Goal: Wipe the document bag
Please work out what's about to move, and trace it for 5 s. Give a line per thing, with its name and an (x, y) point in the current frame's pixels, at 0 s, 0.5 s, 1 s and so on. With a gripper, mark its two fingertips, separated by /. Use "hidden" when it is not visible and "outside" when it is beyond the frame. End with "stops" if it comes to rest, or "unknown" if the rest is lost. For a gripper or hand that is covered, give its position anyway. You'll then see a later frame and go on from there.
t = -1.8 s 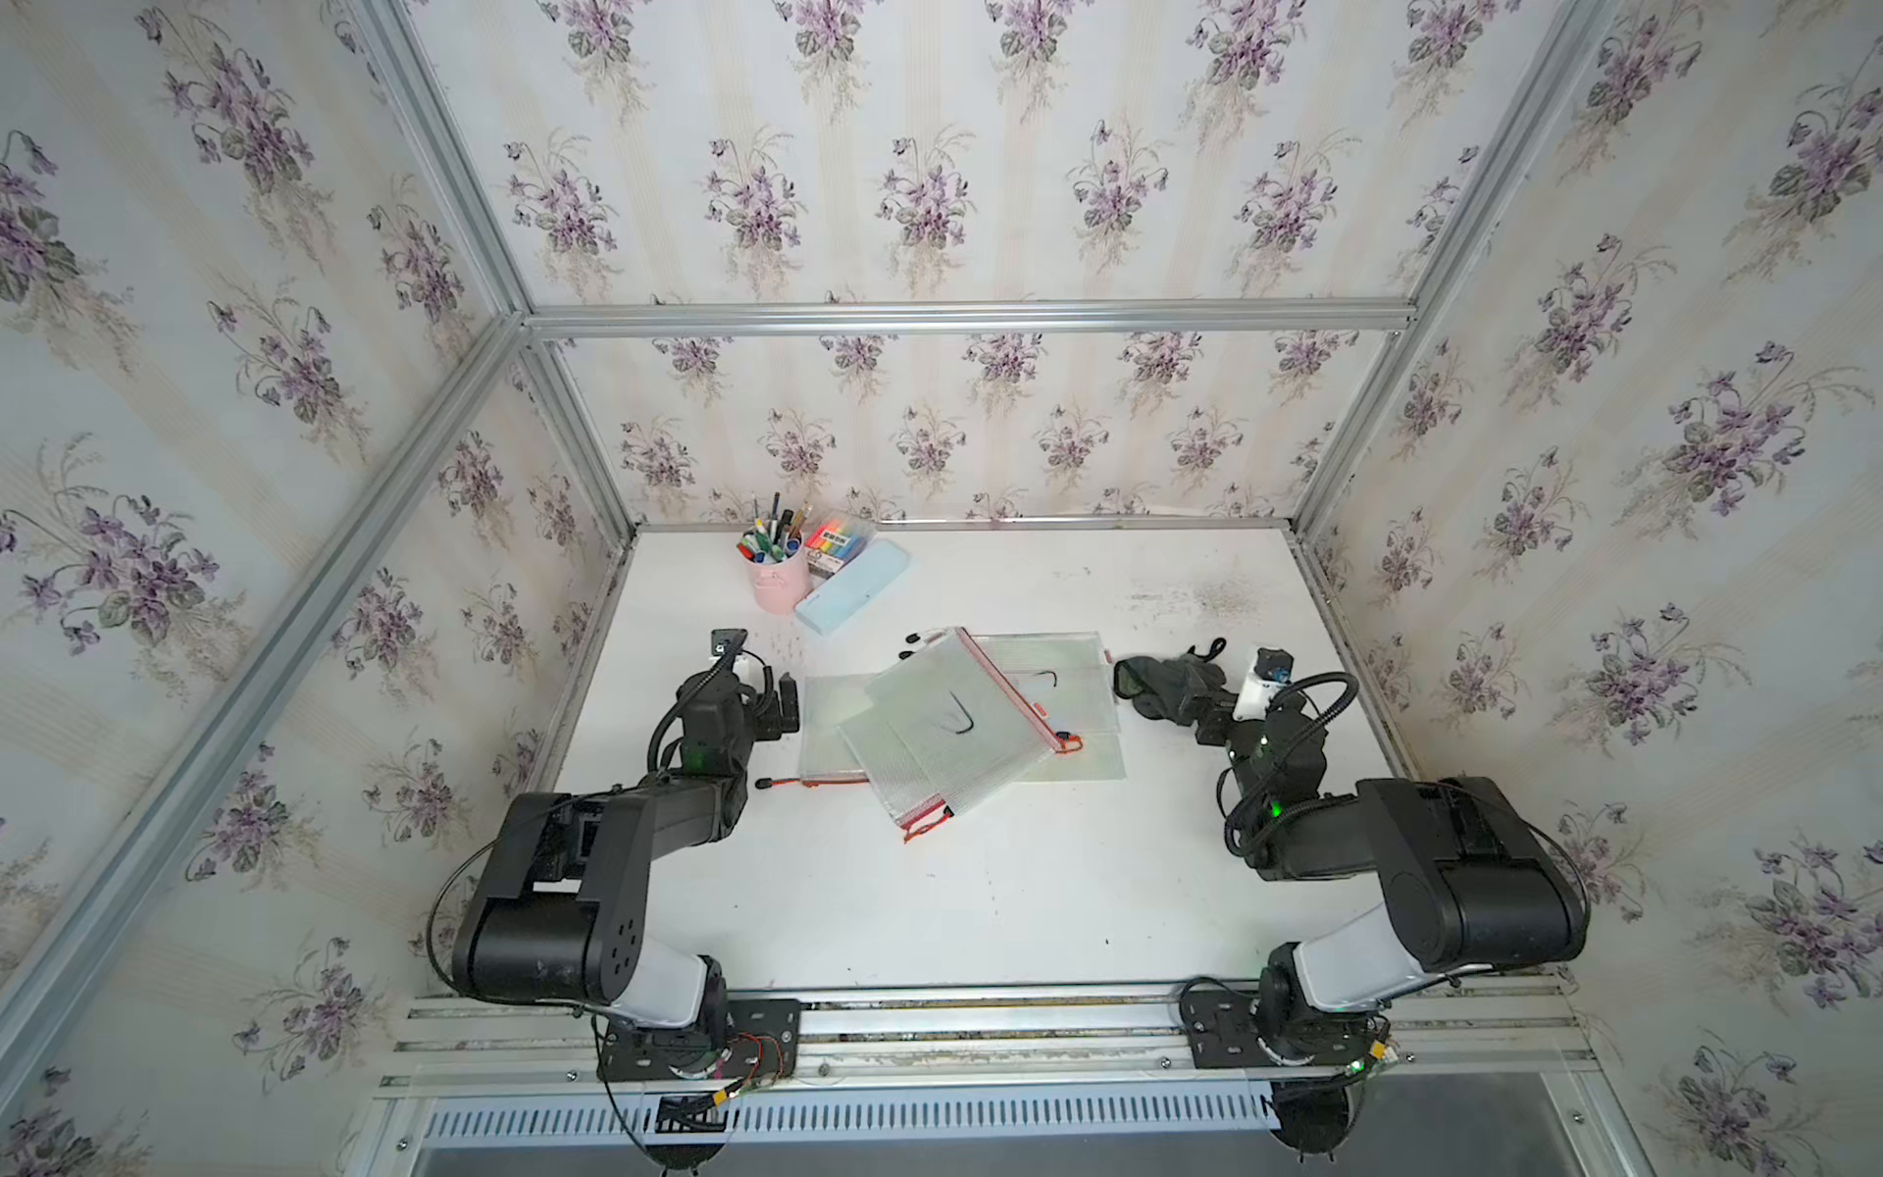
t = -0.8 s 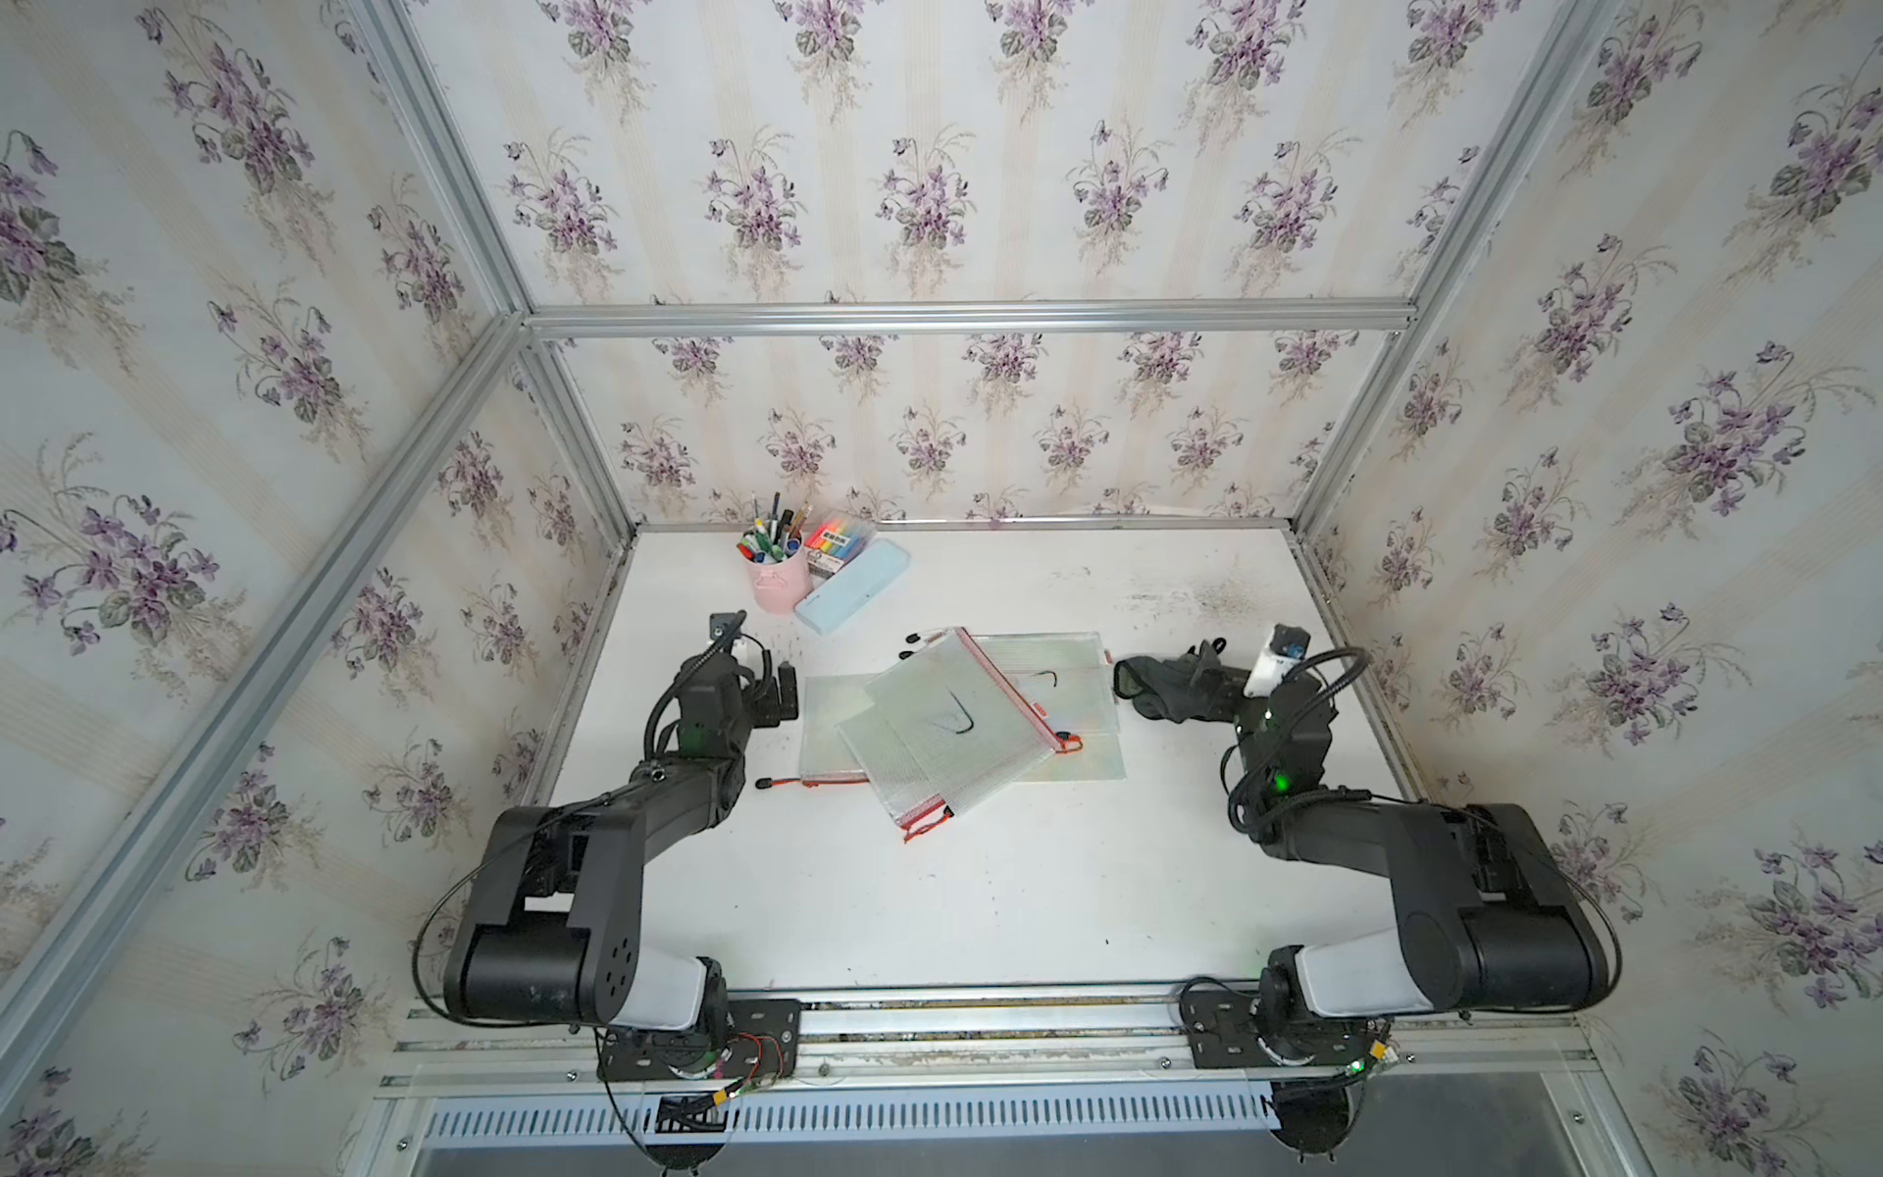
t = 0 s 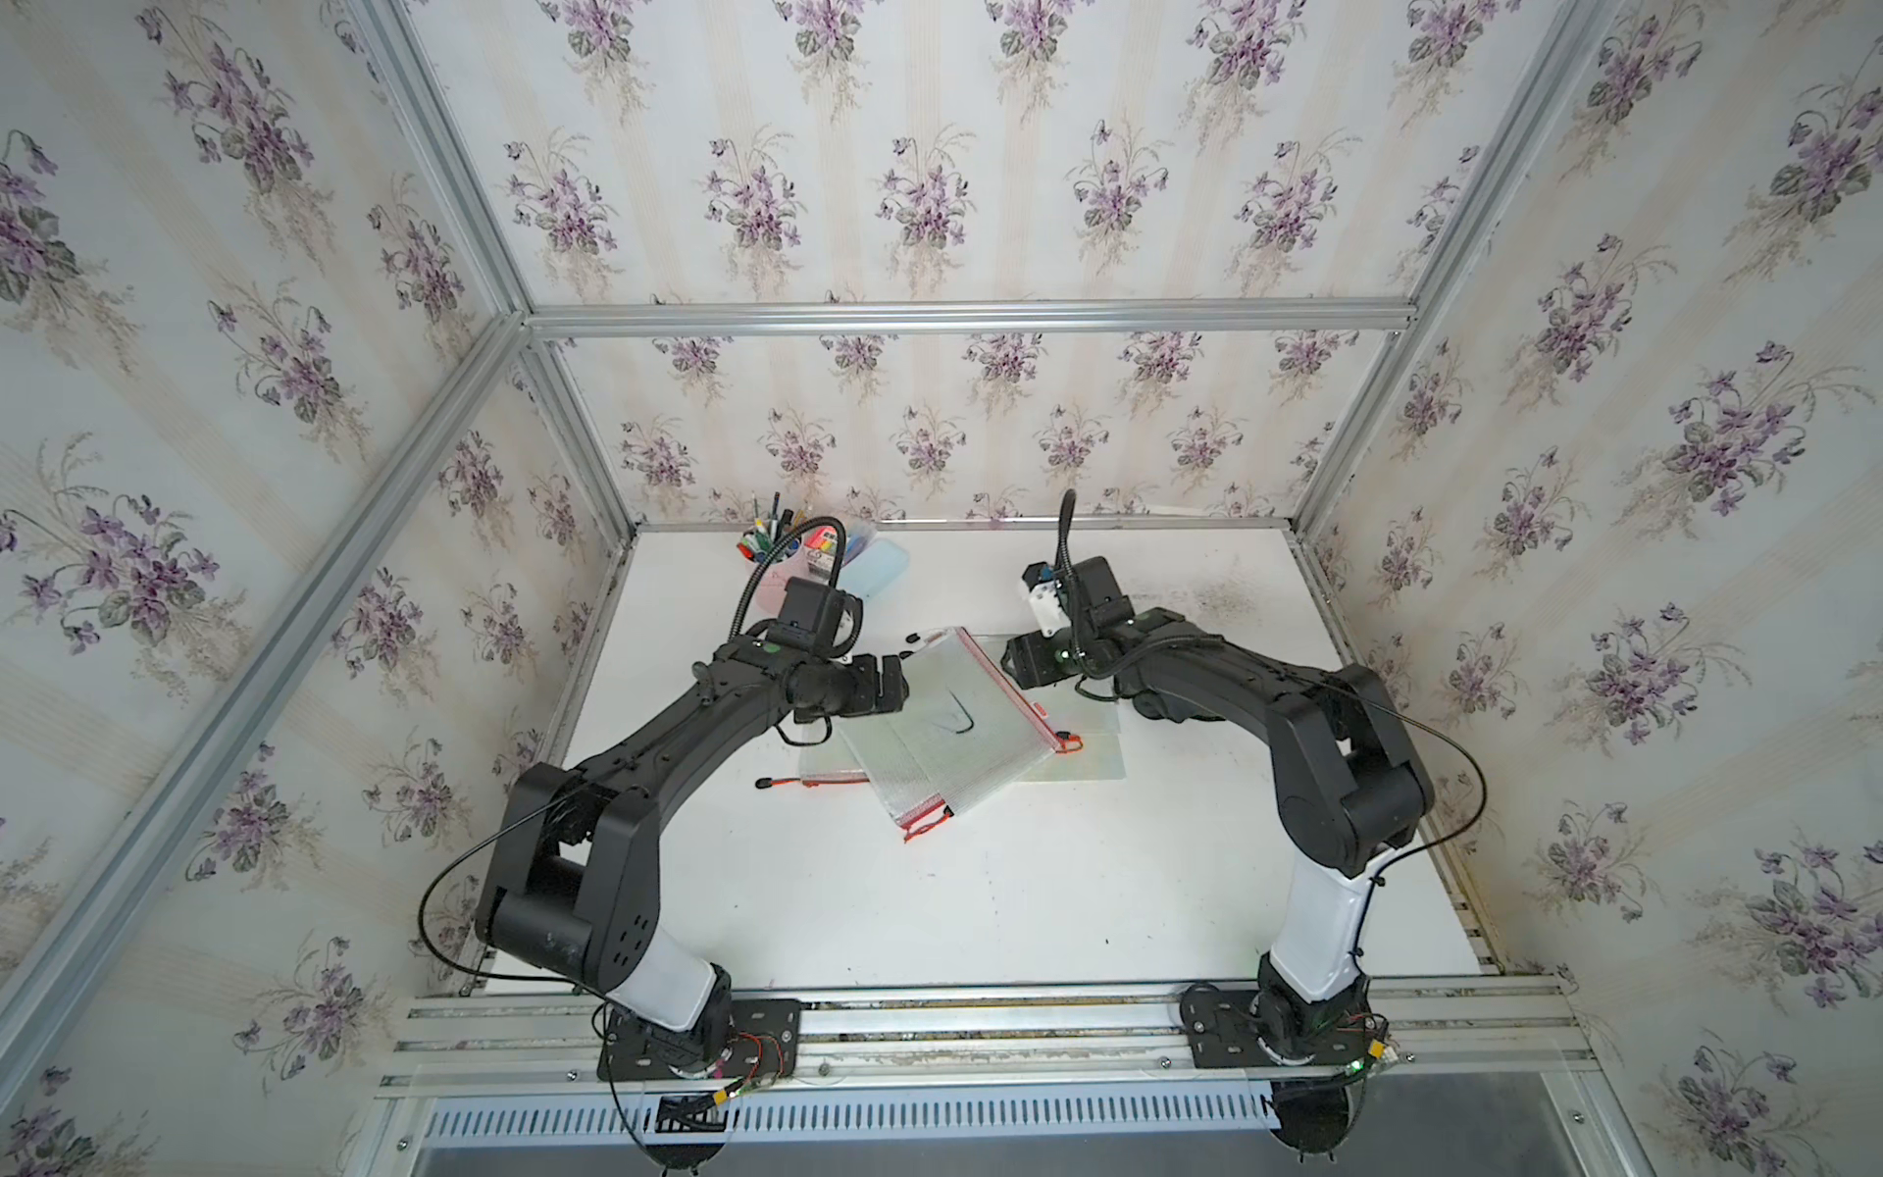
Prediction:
translucent document bag with red zipper and pen mark: (947, 727) (937, 732) (928, 738) (969, 724) (1050, 706) (1016, 722) (969, 717) (913, 734) (909, 736) (909, 736) (941, 762)
translucent document bag with red zipper: (950, 736) (934, 741) (920, 749) (953, 739) (1021, 712) (993, 726) (956, 727) (901, 752) stops
translucent document bag with red zipper: (886, 727) (877, 734) (871, 739) (869, 737) (865, 736) (861, 736) (838, 733) (808, 741) stops
pale translucent document bag: (1045, 706) (1036, 711) (1030, 715) (1030, 715) (1030, 715) (1022, 713) (994, 709) (961, 717) stops
robot's left gripper: (839, 700)/(903, 690) (848, 722)/(911, 706) (850, 702)/(914, 689) (869, 666)/(933, 662) (943, 697)/(1004, 698) (945, 725)/(1002, 720) (914, 722)/(965, 701) (839, 733)/(896, 713) (837, 728)/(893, 711) (836, 724)/(893, 708) (833, 707)/(891, 695)
robot's right gripper: (1007, 660)/(1048, 646) (973, 695)/(998, 685) (982, 706)/(983, 705) (1041, 667)/(1042, 667) (1110, 677)/(1111, 677) (1070, 713)/(1071, 713) (1008, 708)/(1009, 708) (972, 706)/(989, 705) (944, 665)/(967, 658) (931, 662)/(947, 658) (950, 667)/(950, 667)

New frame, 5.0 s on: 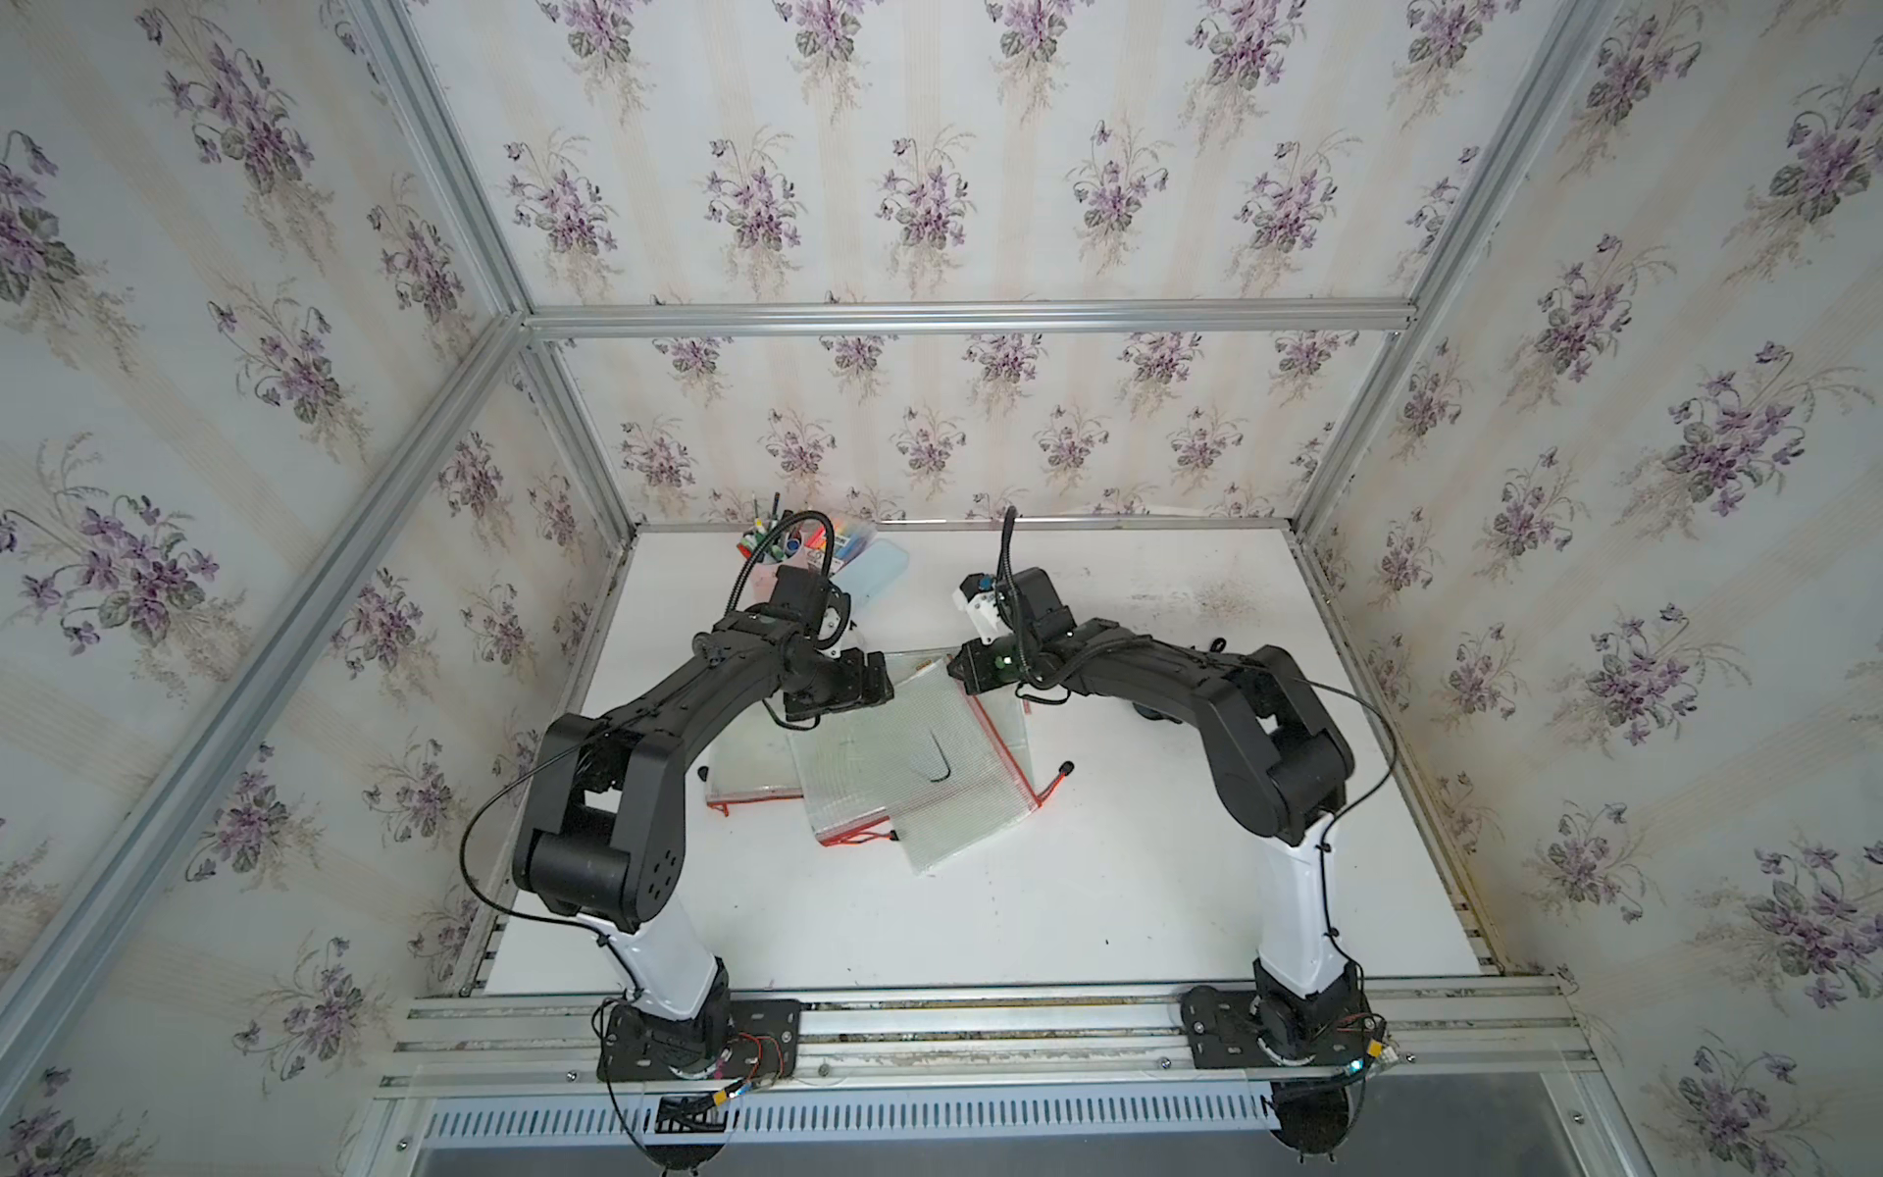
translucent document bag with red zipper and pen mark: (941, 762) (1003, 787) (1027, 794) (1034, 780) (1047, 779) (1054, 791) (1050, 806) (1050, 805) (1054, 791) stops
robot's left gripper: (833, 707)/(891, 695) (884, 702)/(935, 689) (933, 747)/(982, 733) (954, 745)/(996, 728) (986, 717)/(1005, 705) (999, 729)/(1014, 721) (986, 741)/(999, 737) (1000, 734)/(1002, 734) (1008, 717)/(1009, 717) (994, 745)/(1003, 743) (1003, 738)/(1003, 737)
robot's right gripper: (950, 667)/(951, 667) (1027, 683)/(1028, 683) (1050, 712)/(1051, 713) (1045, 676)/(1046, 676) (1060, 686)/(1061, 686) (1067, 705)/(1067, 706) (1070, 718)/(1071, 719) (1086, 636)/(1130, 649) (1115, 671)/(1170, 680) (1125, 676)/(1172, 684) (1152, 682)/(1163, 684)

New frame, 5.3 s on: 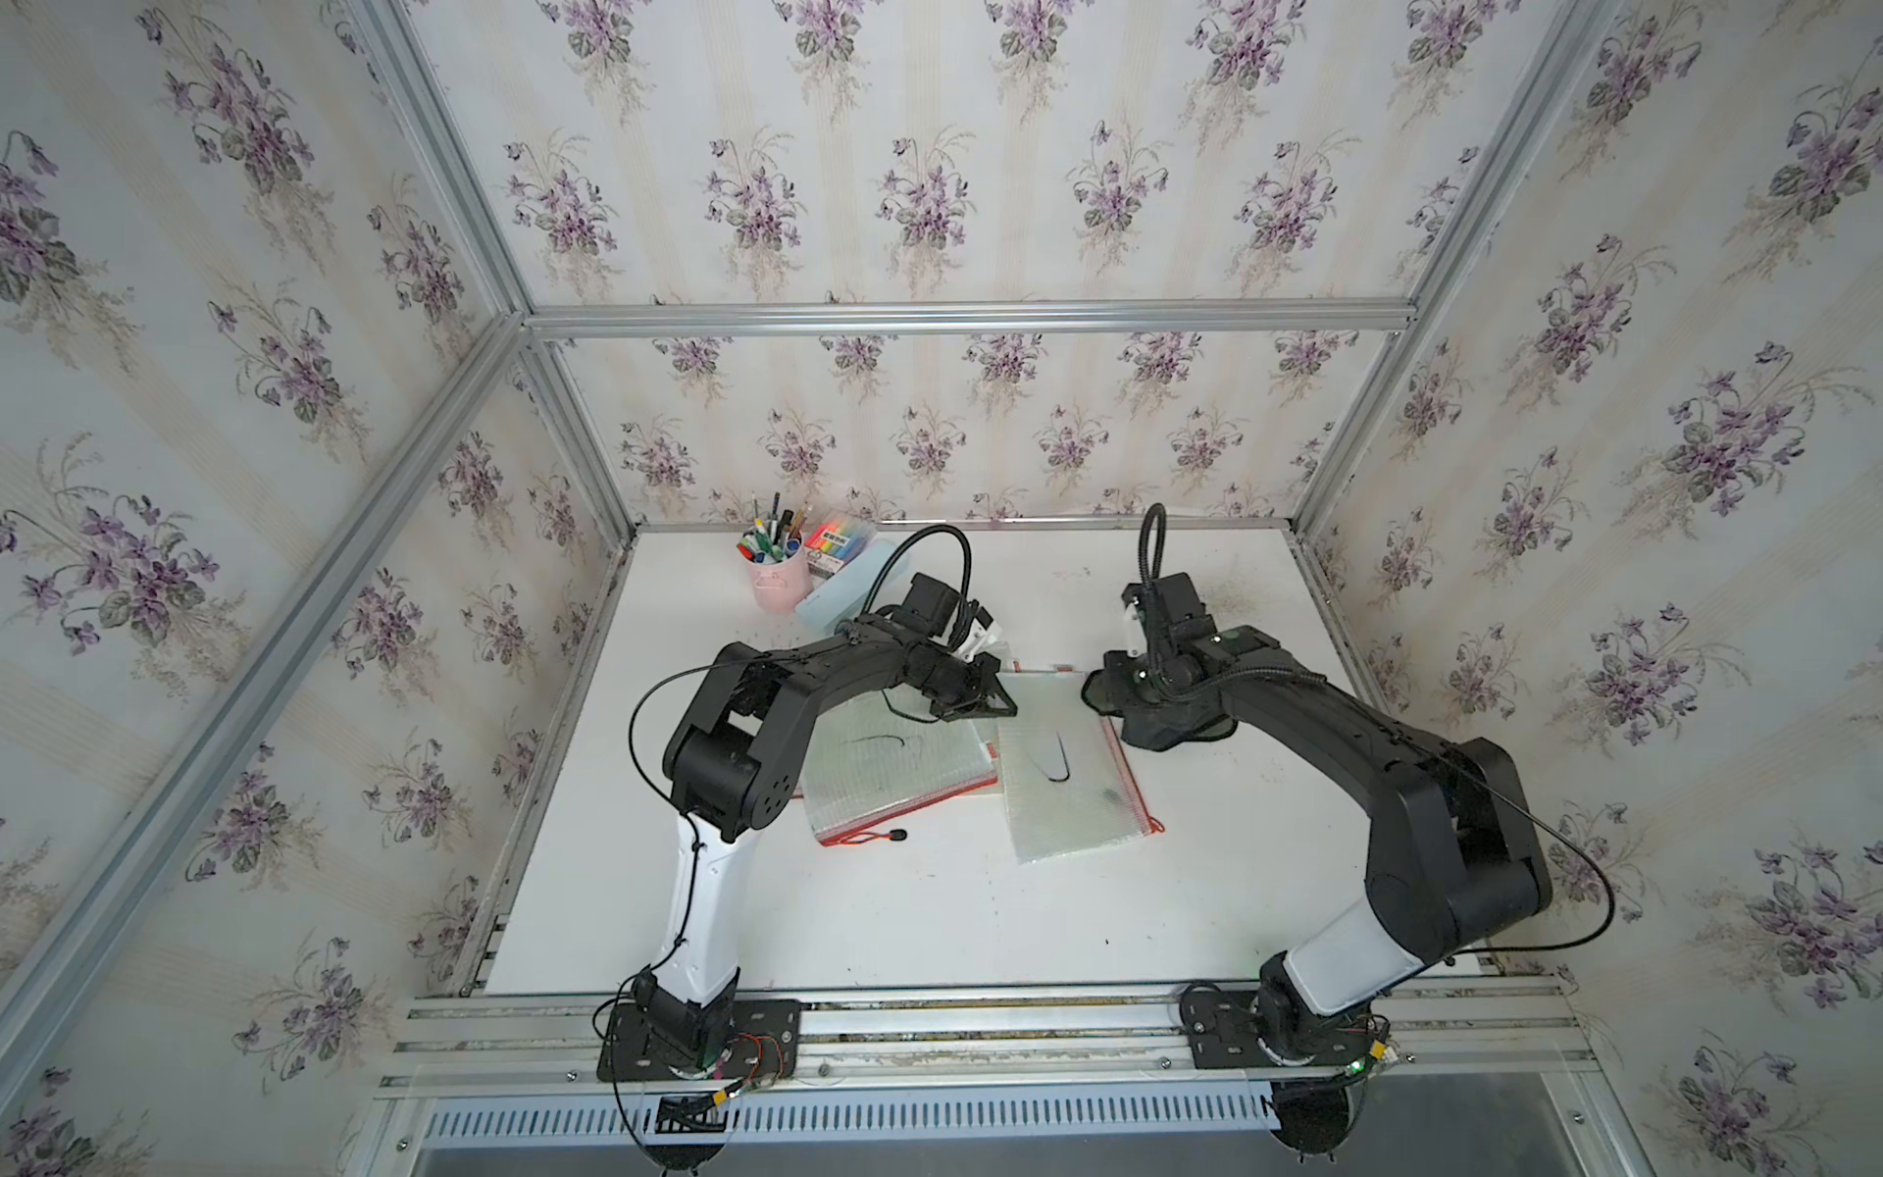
dark grey cloth: (1159, 706) (1120, 740) (1097, 752) (1106, 744) (1109, 745) (1143, 748) (1126, 763) (1119, 778) (1141, 772) stops
robot's right gripper: (1112, 685)/(1119, 685) (1070, 748)/(1075, 748) (1042, 760)/(1047, 760) (1067, 747)/(1072, 747) (1060, 745)/(1065, 744) (1102, 743)/(1107, 743) (1095, 764)/(1098, 764) (1069, 787)/(1072, 786) (1112, 771)/(1116, 771) (1073, 778)/(1077, 777) (1104, 758)/(1109, 757)

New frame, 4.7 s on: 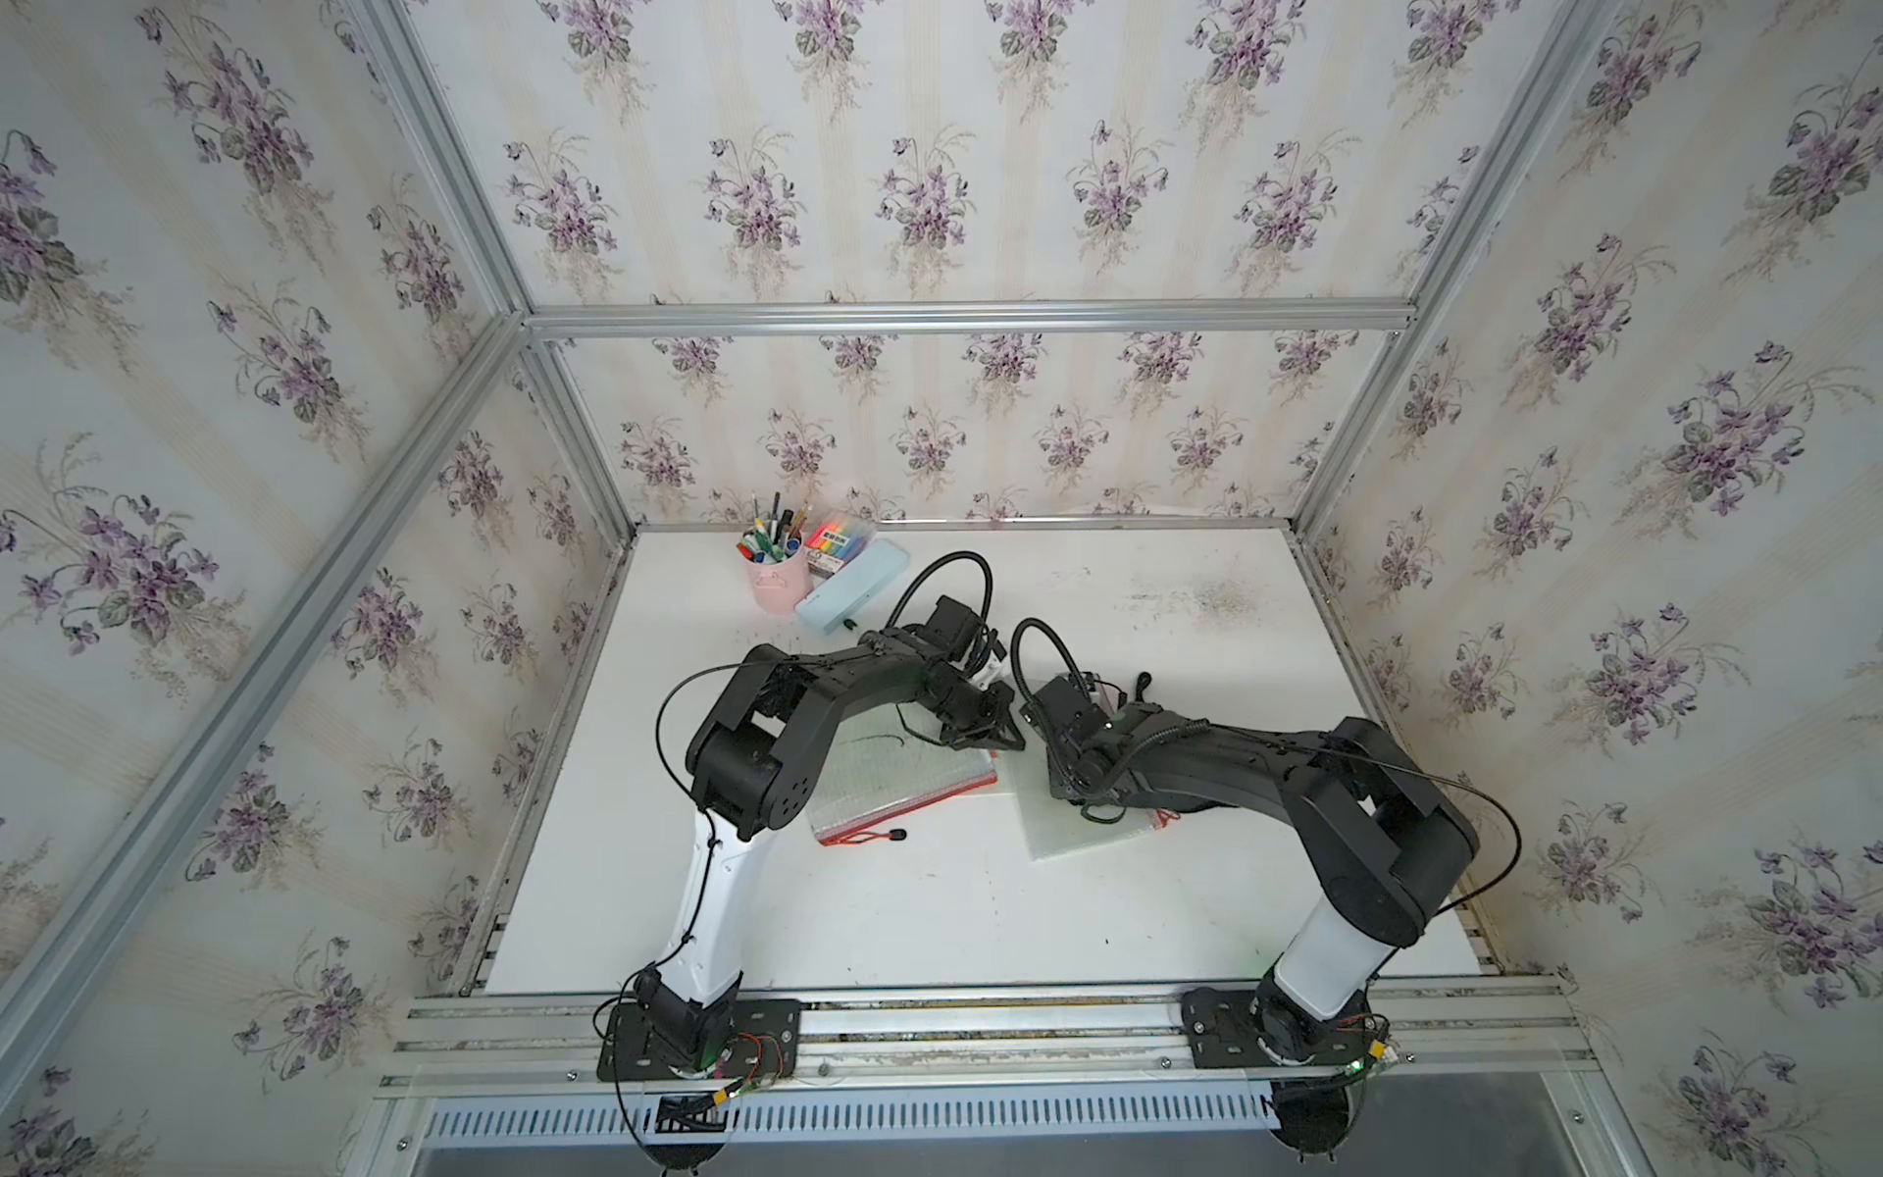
dark grey cloth: (1133, 774) (1154, 782) (1176, 787) (1198, 789) (1180, 752) (1081, 736) (1059, 774) (1059, 774) (1049, 788) (1059, 796) (1094, 801)
robot's right gripper: (1089, 778)/(1093, 778) (1060, 740)/(1067, 739) (1106, 778)/(1169, 785) (1132, 767)/(1194, 785) (1164, 732)/(1171, 734) (1068, 751)/(1077, 753) (1021, 765)/(1055, 762) (1059, 773)/(1066, 772) (1038, 798)/(1046, 797) (1095, 781)/(1102, 782) (1130, 779)/(1138, 781)

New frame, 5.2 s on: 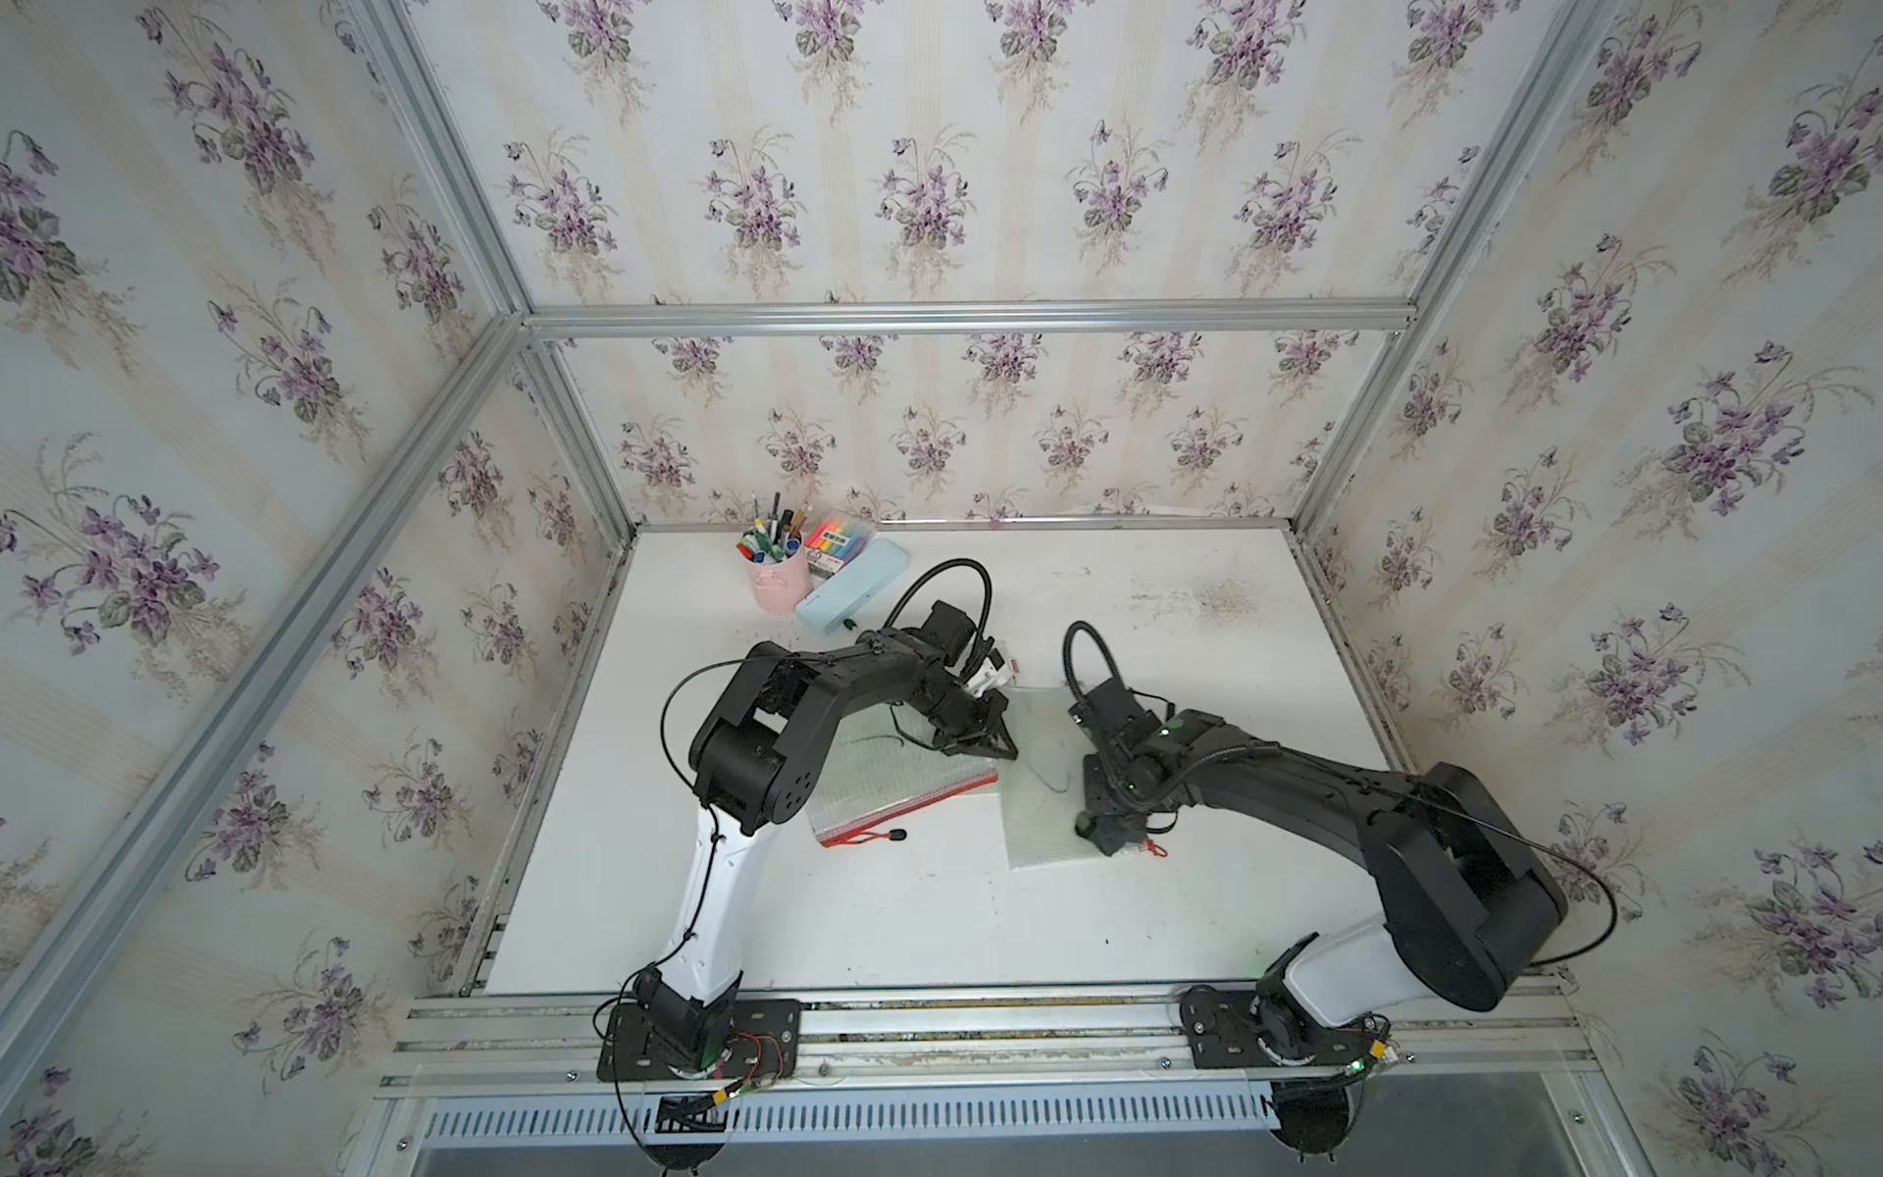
translucent document bag with red zipper and pen mark: (1065, 774) (1055, 763) (963, 746) (921, 730) (977, 789) (977, 789) (977, 789) (974, 780) (977, 777) (1023, 790) (1062, 771)
dark grey cloth: (1112, 803) (1123, 736) (1138, 730) (1150, 730) (1180, 715) (1092, 721) (1053, 762) (1053, 762) (1059, 756) (1035, 787) (1089, 765)
robot's left gripper: (1016, 756)/(1017, 756) (1014, 747)/(1014, 747) (866, 682)/(867, 683) (939, 701)/(940, 701) (1033, 749)/(1089, 756) (929, 707)/(983, 710) (951, 724)/(981, 720) (964, 707)/(984, 698) (979, 703)/(980, 702) (999, 727)/(1000, 727) (999, 725)/(1000, 724)
robot's right gripper: (1108, 793)/(1116, 793) (1107, 719)/(1115, 721) (1147, 712)/(1155, 714) (1153, 720)/(1161, 721) (1184, 704)/(1192, 706) (1093, 709)/(1101, 709) (1047, 757)/(1055, 757) (1048, 757)/(1055, 757) (1052, 750)/(1060, 750) (1018, 782)/(1025, 781) (1088, 760)/(1096, 761)

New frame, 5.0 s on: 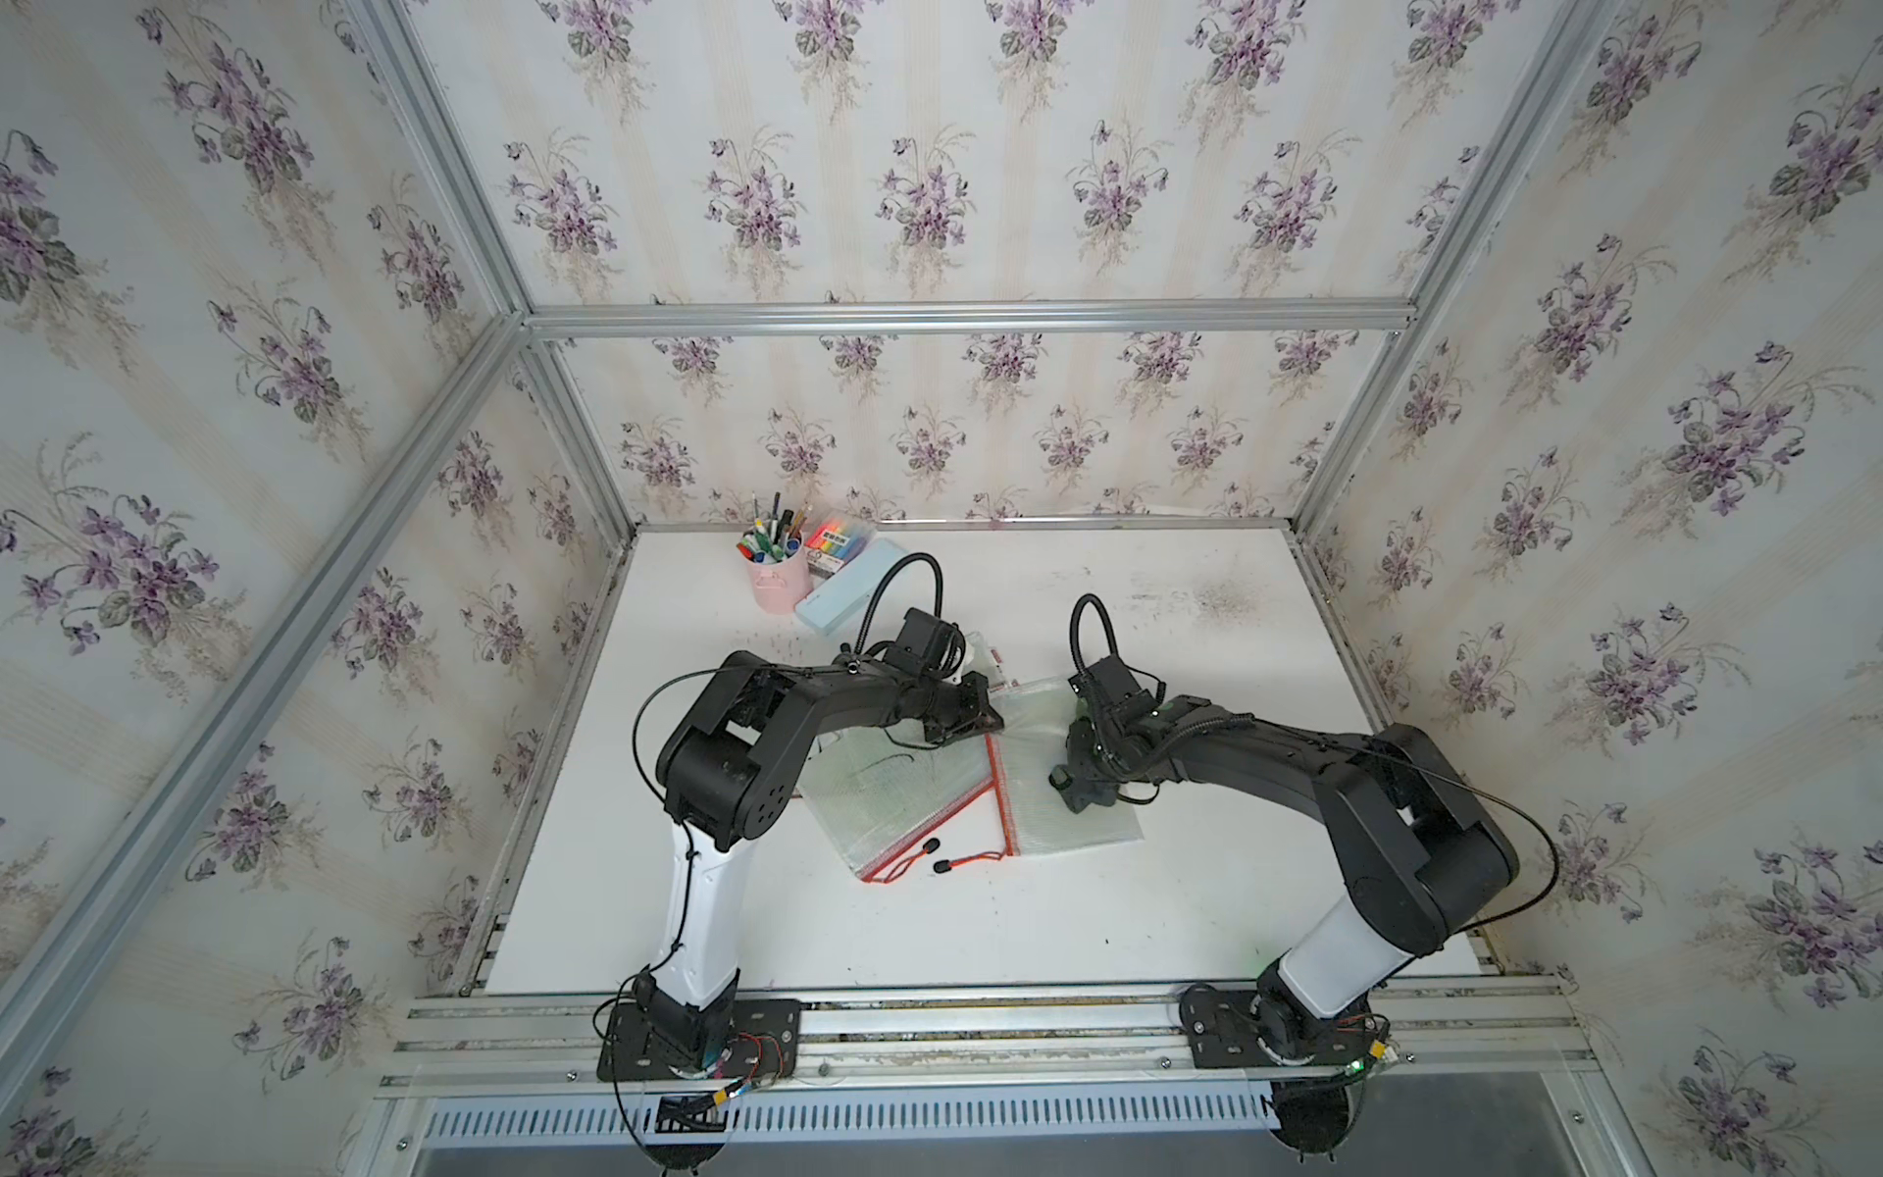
translucent document bag with red zipper and pen mark: (1062, 771) (1053, 780) (1048, 792) (1045, 794) (1045, 794) (1037, 787) (1038, 788) (1041, 782) (1041, 782) (1047, 745) (1120, 713)
translucent document bag with red zipper: (897, 777) (897, 777) (897, 786) (897, 786) (897, 792) (886, 834) stops
dark grey cloth: (1089, 765) (1048, 774) (1048, 797) (1041, 802) (1039, 806) (1029, 794) (1076, 792) (1065, 787) (1038, 804) (1129, 729) (1200, 687)
robot's left gripper: (999, 725)/(1000, 724) (1004, 727)/(1005, 726) (1005, 729)/(1006, 729) (1005, 728)/(1006, 728) (1004, 733)/(1011, 731) (999, 801)/(1001, 801) (1002, 803)/(1004, 803) (1003, 803)/(1005, 802) (1006, 802)/(1008, 802) (1001, 800)/(1003, 799) (1094, 722)/(1095, 722)
robot's right gripper: (1088, 760)/(1096, 761) (1052, 774)/(1060, 773) (1044, 787)/(1052, 786) (1070, 792)/(1078, 791) (1041, 808)/(1049, 807) (1025, 794)/(1032, 794) (1082, 767)/(1090, 768) (1046, 805)/(1053, 805) (1032, 795)/(1040, 794) (1158, 742)/(1166, 744) (1229, 651)/(1238, 653)

